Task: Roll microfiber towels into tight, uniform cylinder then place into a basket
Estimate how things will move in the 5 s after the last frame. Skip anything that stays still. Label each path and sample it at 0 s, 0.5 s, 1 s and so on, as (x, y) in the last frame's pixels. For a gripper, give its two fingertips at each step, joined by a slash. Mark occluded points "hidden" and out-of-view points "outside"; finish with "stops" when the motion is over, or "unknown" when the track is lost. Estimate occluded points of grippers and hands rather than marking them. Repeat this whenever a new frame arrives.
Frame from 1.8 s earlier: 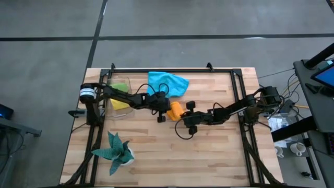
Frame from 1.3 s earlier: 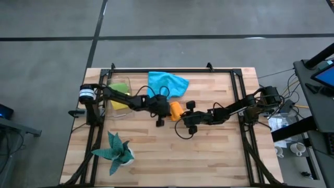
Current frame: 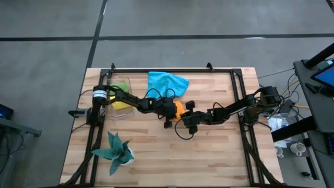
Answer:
orange microfiber towel: (176, 111) (176, 111) (176, 111) (175, 111) (175, 111) (174, 111) (173, 112) (172, 113) (171, 113) (171, 114) (169, 117)
robot's left gripper: (178, 117)/(178, 117) (178, 116)/(178, 116) (175, 117)/(175, 117) (173, 113)/(173, 113) (173, 107)/(173, 107) (170, 100)/(170, 100) (170, 98)/(170, 98) (178, 103)/(178, 103) (175, 106)/(175, 106) (174, 111)/(174, 111) (172, 108)/(172, 108)

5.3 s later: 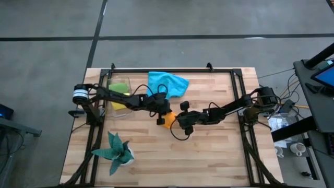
orange microfiber towel: (169, 118) (168, 118) (168, 118) (169, 118) (169, 118) (169, 119) (170, 119) (171, 117) (171, 115) (162, 101) (139, 86)
robot's left gripper: (172, 111)/(172, 111) (170, 115)/(170, 115) (169, 118)/(169, 118) (169, 119)/(169, 119) (169, 118)/(169, 118) (165, 126)/(165, 129) (170, 120)/(166, 131) (168, 118)/(164, 128) (167, 114)/(166, 118) (163, 112)/(163, 112) (129, 75)/(129, 76)
robot's right gripper: (175, 118)/(175, 118) (175, 117)/(175, 117) (175, 117)/(175, 116) (180, 113)/(181, 107) (178, 121)/(178, 114) (183, 117)/(184, 111) (186, 115)/(187, 108) stops

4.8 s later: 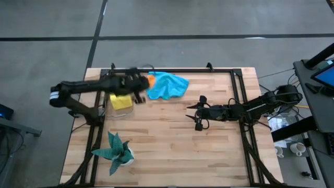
orange microfiber towel: (147, 82) (127, 91) (124, 100) (122, 107) stops
robot's left gripper: (145, 86)/(145, 86) (125, 93)/(125, 93) (118, 106)/(118, 107) (122, 113)/(122, 113) (124, 110)/(125, 112) (125, 101)/(127, 107) (122, 86)/(124, 92) (122, 93)/(124, 99) (128, 83)/(130, 89) (146, 88)/(146, 94) (149, 90)/(147, 96)

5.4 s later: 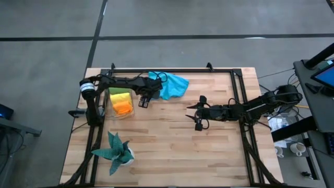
blue microfiber towel: (166, 85) (167, 85) (169, 88) (169, 111) (181, 108) (183, 108) (181, 109) (178, 110) stops
robot's left gripper: (149, 93)/(147, 98) (149, 95)/(149, 95) (165, 77)/(165, 77) (173, 77)/(173, 77) (189, 78)/(189, 78) (165, 89)/(165, 89) (180, 112)/(180, 112) (168, 73)/(168, 73) (167, 86)/(167, 86) (165, 95)/(165, 95) (164, 96)/(164, 96)
robot's right gripper: (186, 115)/(187, 108) (186, 115)/(187, 108) (185, 114)/(186, 107) (186, 117)/(187, 110) (195, 114)/(197, 107) (195, 115)/(197, 108) (194, 111)/(196, 105) (195, 112)/(197, 106) (185, 120)/(187, 114) (180, 116)/(181, 111) (181, 114)/(181, 108)

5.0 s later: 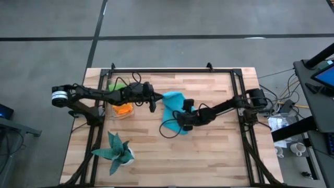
blue microfiber towel: (178, 112) (177, 112) (177, 112) (180, 112) (185, 112) stops
robot's right gripper: (181, 114)/(181, 108) (180, 109)/(180, 105) (177, 111)/(177, 109) (191, 96)/(191, 96) (208, 99)/(208, 99) (204, 105)/(207, 102) (199, 116)/(202, 112) (196, 112)/(199, 109) (194, 113)/(194, 113) (195, 101)/(195, 101) (203, 96)/(204, 96)

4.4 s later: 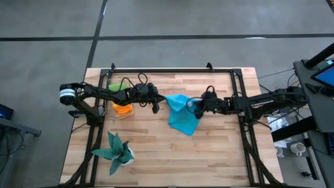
blue microfiber towel: (184, 113) (186, 112) (186, 111) (187, 111) (187, 111) (187, 111) (187, 111) (187, 109) (187, 102) (188, 88) (179, 71)
robot's left gripper: (166, 98)/(166, 98) (166, 98)/(166, 98) (166, 99)/(166, 99) (166, 99)/(166, 99) (166, 99)/(166, 99) (165, 99)/(165, 99) (165, 99)/(165, 99) (165, 99)/(165, 99) (167, 92)/(167, 92) (167, 67)/(167, 67) (161, 48)/(161, 48)
robot's right gripper: (193, 104)/(193, 104) (203, 97)/(204, 97) (200, 95)/(205, 92) (197, 91)/(199, 87) (194, 90)/(195, 86) (195, 91)/(195, 88) (194, 91)/(194, 88) (195, 89)/(195, 89) (205, 80)/(205, 80) (213, 70)/(213, 70) (218, 54)/(218, 54)

